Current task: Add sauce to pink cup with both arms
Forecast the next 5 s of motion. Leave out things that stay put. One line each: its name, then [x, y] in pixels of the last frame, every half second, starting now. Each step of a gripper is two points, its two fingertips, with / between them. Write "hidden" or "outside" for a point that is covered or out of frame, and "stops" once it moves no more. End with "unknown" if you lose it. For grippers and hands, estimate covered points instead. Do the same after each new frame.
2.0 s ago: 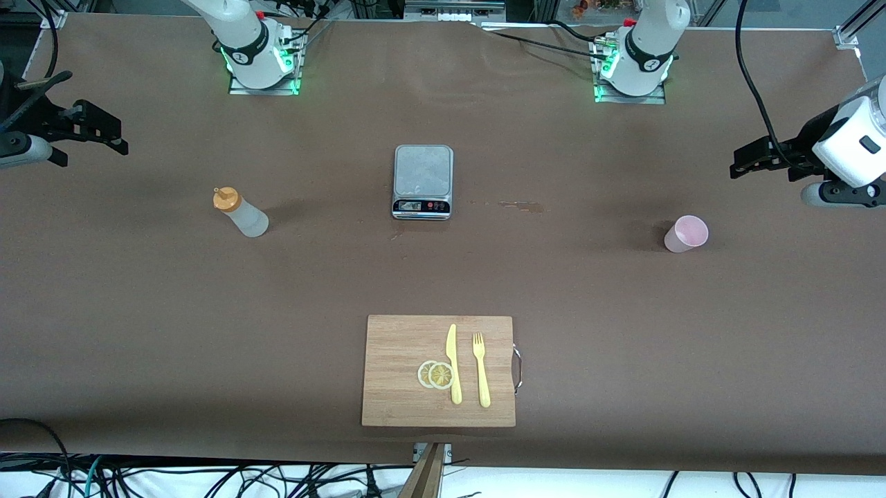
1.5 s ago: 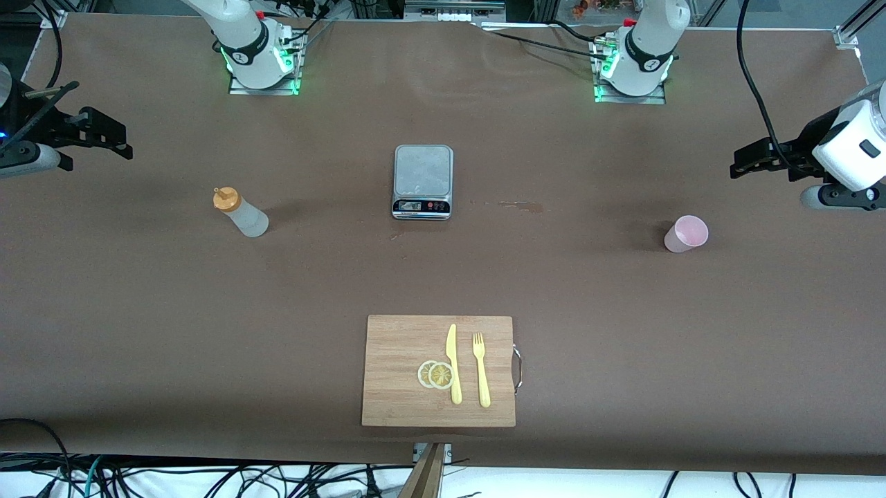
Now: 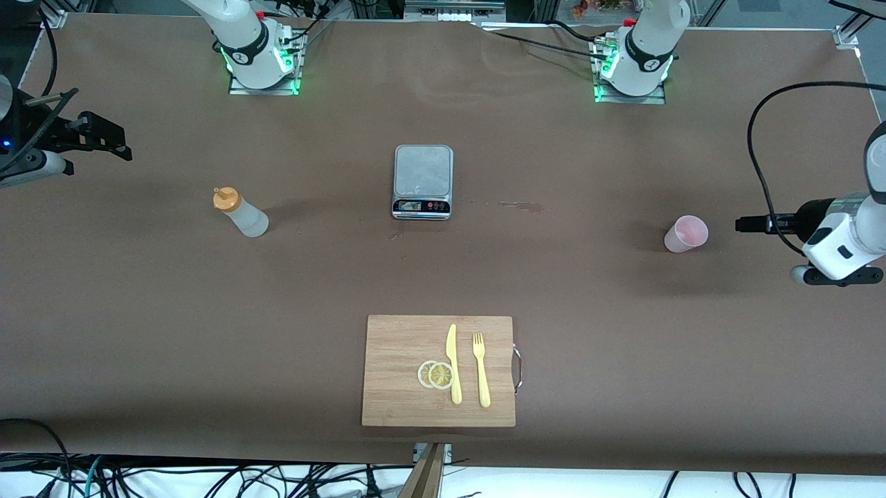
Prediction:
pink cup: [685, 234] [685, 234] [685, 234] [685, 234] [685, 234] [667, 232] [626, 228] [584, 224] [514, 198] hidden [428, 163]
robot's left gripper: [738, 224]/[782, 224] [714, 244]/[754, 244] [695, 242]/[732, 243] [693, 234]/[729, 238] [693, 235]/[725, 238] [700, 236]/[712, 238] [703, 238]/[704, 238] [640, 238]/[641, 238] [524, 195]/[526, 195] [457, 165]/[458, 166] [439, 159]/[441, 159]
robot's right gripper: [73, 169]/[127, 156] [70, 167]/[124, 154] [70, 166]/[124, 154] [71, 166]/[124, 154] [71, 167]/[125, 154] [72, 167]/[126, 154] [73, 167]/[126, 155] [73, 167]/[126, 155] [74, 168]/[127, 155] [80, 169]/[132, 157] [92, 172]/[142, 159]

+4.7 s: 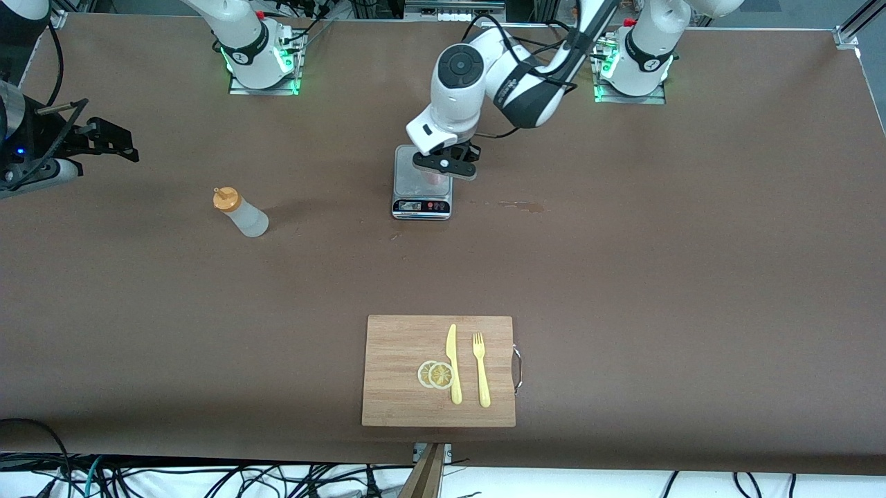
sauce bottle with orange cap: [242, 213] [242, 213] [242, 213] [242, 213] [242, 213] [242, 213] [242, 213] [243, 214] [244, 216] [244, 217] [280, 193]
robot's left gripper: [446, 162]/[447, 162] [437, 159]/[438, 160] [428, 165]/[442, 168] [435, 161]/[477, 166] [545, 184]/[595, 186] [709, 188]/[762, 190] [750, 167]/[804, 171] [721, 151]/[775, 159] stops
robot's right gripper: [82, 170]/[134, 157] [99, 176]/[147, 162] [107, 187]/[149, 161] [129, 200]/[153, 161] [164, 218]/[167, 176] [220, 226]/[213, 190] [244, 223]/[237, 189] [259, 221]/[253, 190] [263, 216]/[261, 204] [265, 221]/[264, 213] [298, 199]/[297, 191]

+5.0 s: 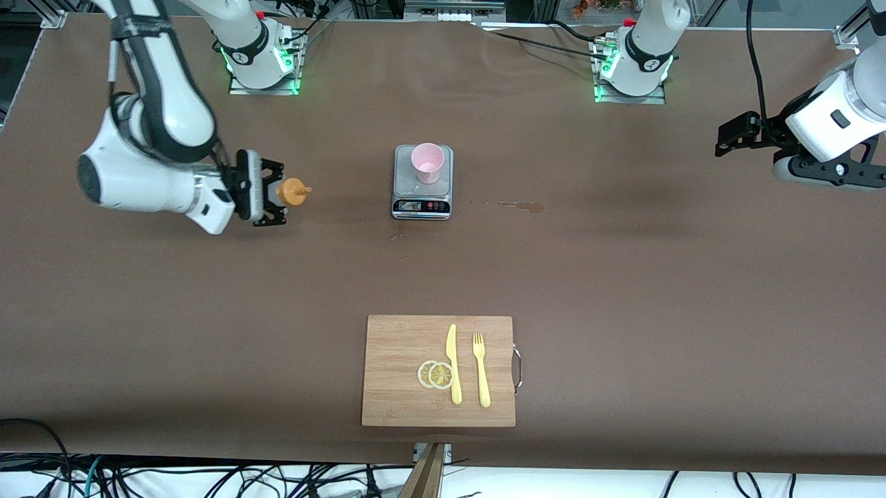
sauce bottle with orange cap: [278, 194] [317, 164] [347, 140] [363, 128] [373, 124] [369, 125] [359, 128] [319, 149] [285, 168] [266, 185] [247, 201]
robot's right gripper: [296, 200]/[296, 192] [333, 171]/[334, 163] [357, 151]/[360, 143] [368, 144]/[372, 137] [375, 140]/[378, 133] [375, 141]/[378, 134] [365, 146]/[368, 138] [327, 157]/[330, 147] [289, 185]/[288, 175] [258, 210]/[255, 201] [250, 209]/[247, 202]

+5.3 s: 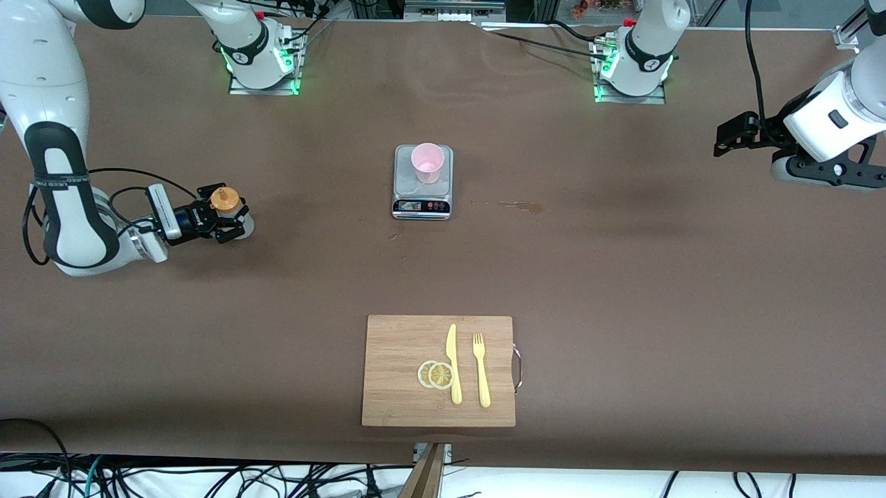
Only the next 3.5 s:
robot's right gripper: [253, 205]/[250, 198] [263, 204]/[260, 197] [263, 209]/[257, 192] [226, 229]/[214, 197] [151, 223]/[139, 182] [101, 177]/[110, 127] [83, 137]/[122, 101] [71, 140]/[124, 121]

